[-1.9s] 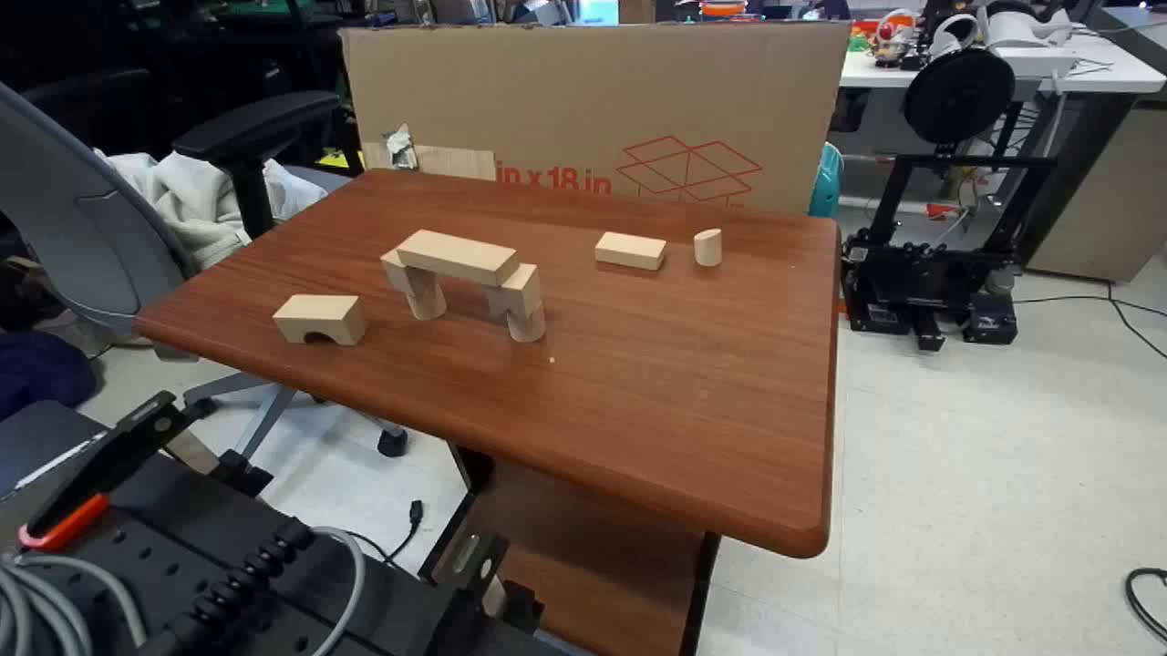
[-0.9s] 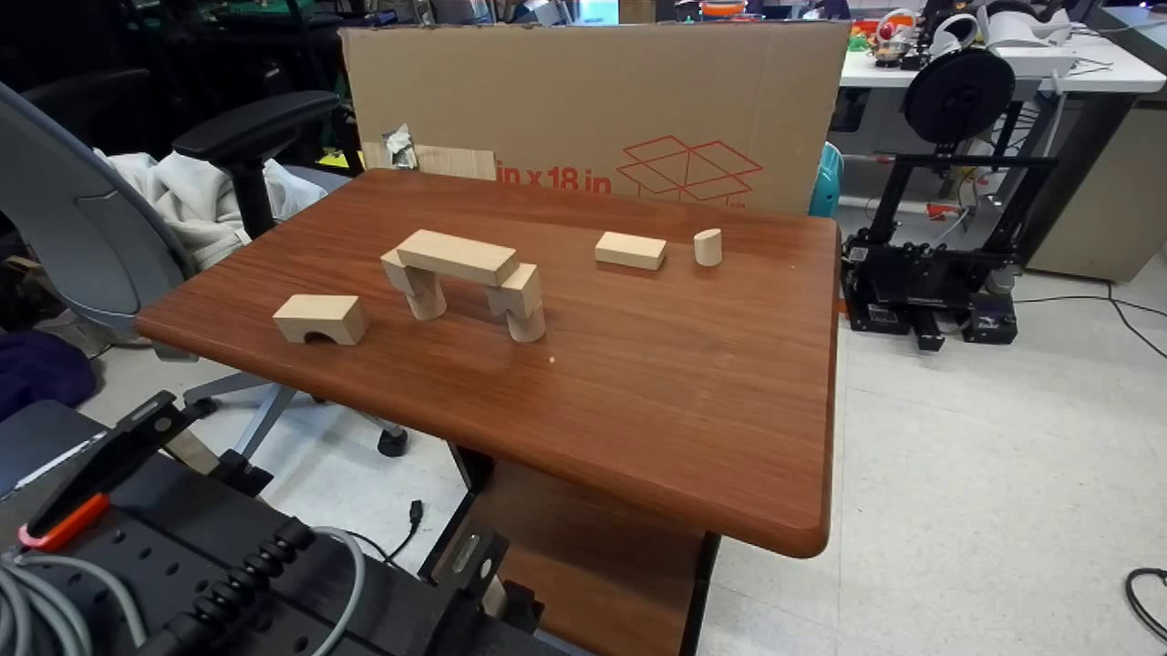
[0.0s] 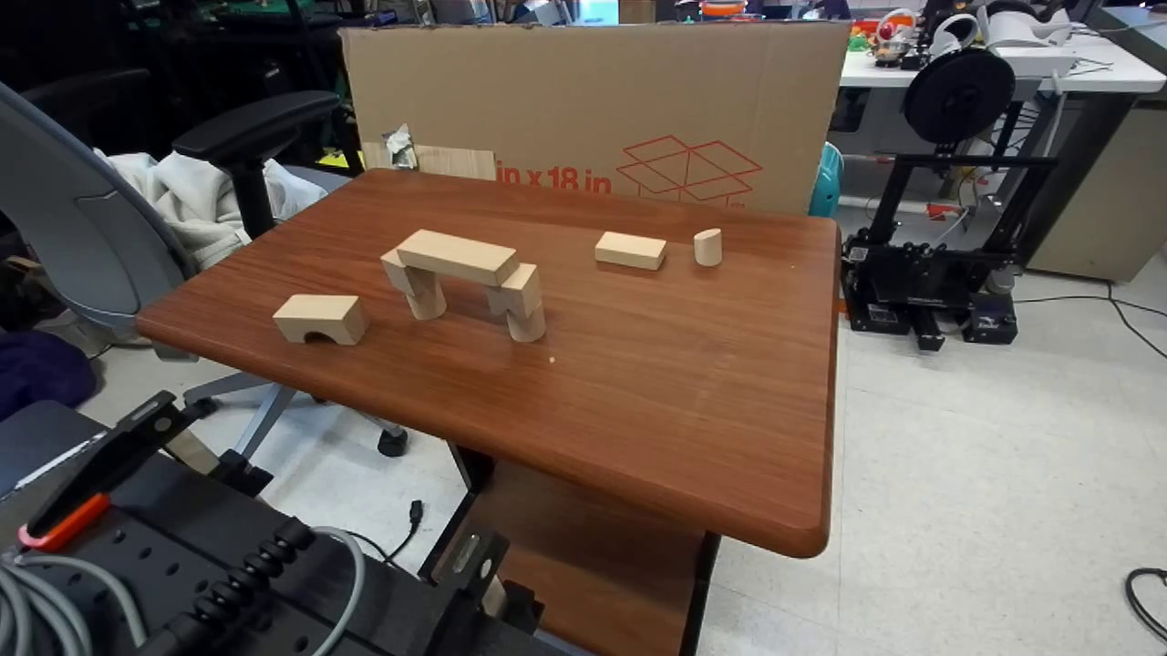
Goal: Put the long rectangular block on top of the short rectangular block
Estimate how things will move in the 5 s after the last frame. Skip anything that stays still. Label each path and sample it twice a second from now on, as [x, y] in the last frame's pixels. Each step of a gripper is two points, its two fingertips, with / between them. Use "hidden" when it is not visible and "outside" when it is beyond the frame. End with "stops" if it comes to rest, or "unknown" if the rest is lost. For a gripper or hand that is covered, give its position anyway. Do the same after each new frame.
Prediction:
gripper: outside outside outside outside outside outside [474, 45]/[330, 109] [502, 120]/[369, 182] [490, 174]/[372, 232] [486, 204]/[384, 256] [490, 232]/[419, 270]

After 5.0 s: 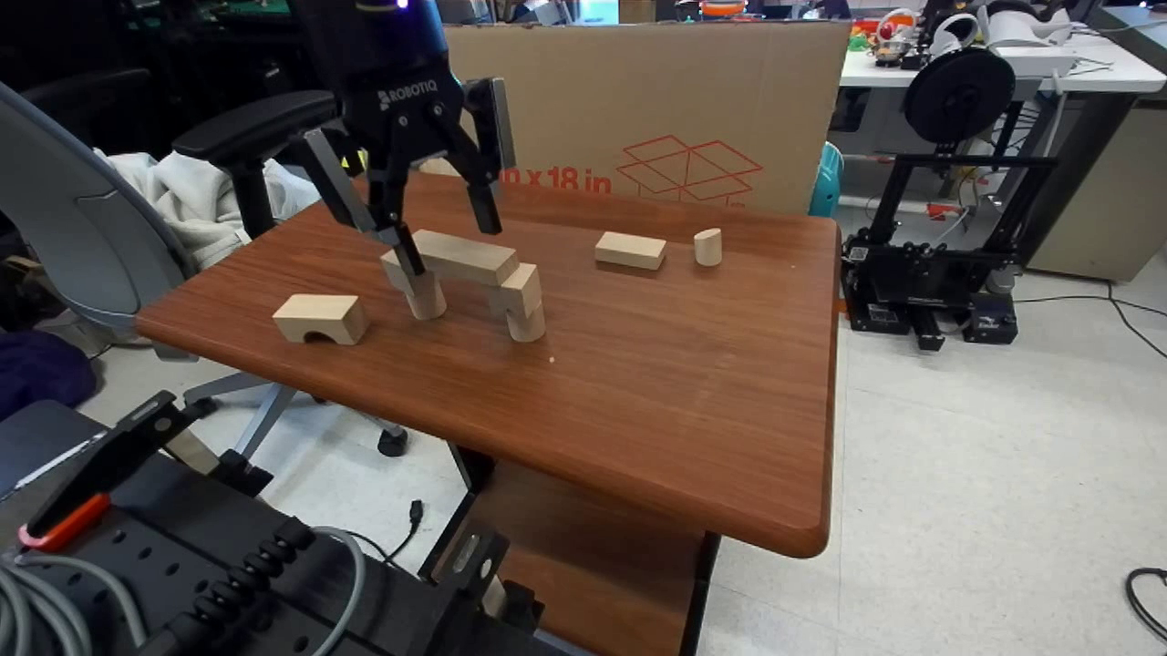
long rectangular wooden block: [456, 257] [466, 250] [494, 218] [522, 184] [552, 159] [586, 186] [616, 209] [630, 223] [626, 229] stops
gripper: [490, 232]/[419, 270] [482, 253]/[451, 271] [500, 167]/[470, 186] [547, 119]/[523, 139] [565, 155]/[545, 173] [603, 178]/[585, 196] [622, 214]/[606, 231] [640, 222]/[624, 238] [633, 225]/[617, 241] [630, 232]/[612, 248] [644, 201]/[596, 238]

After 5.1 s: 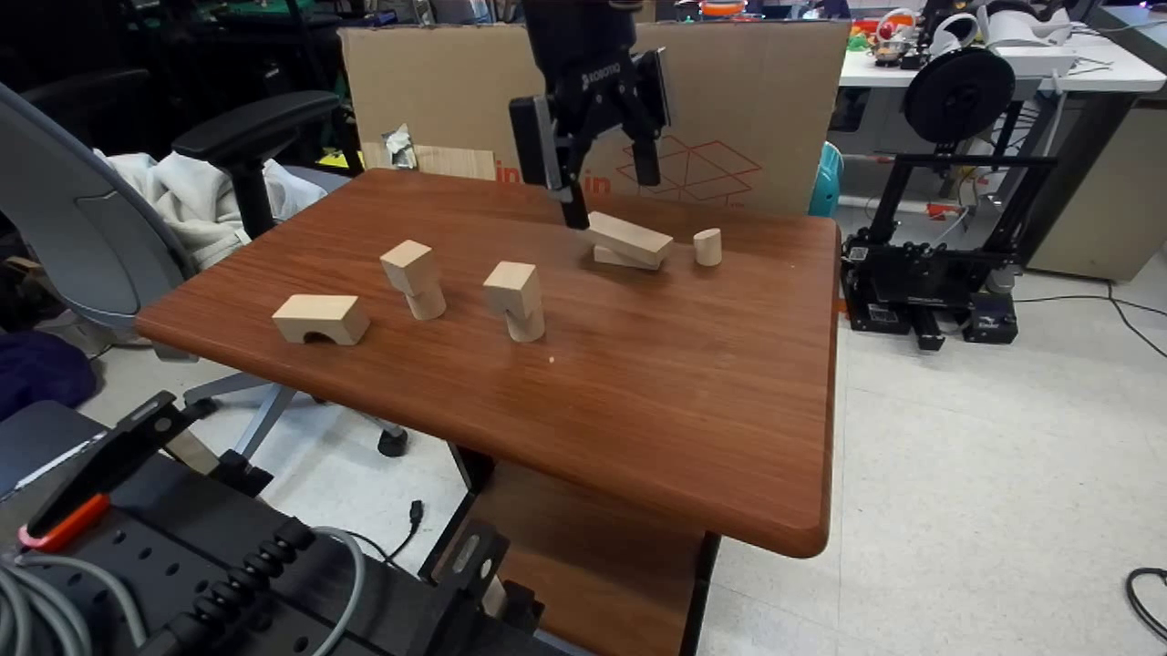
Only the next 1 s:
gripper: [647, 187]/[583, 227] [581, 94]/[448, 115] outside

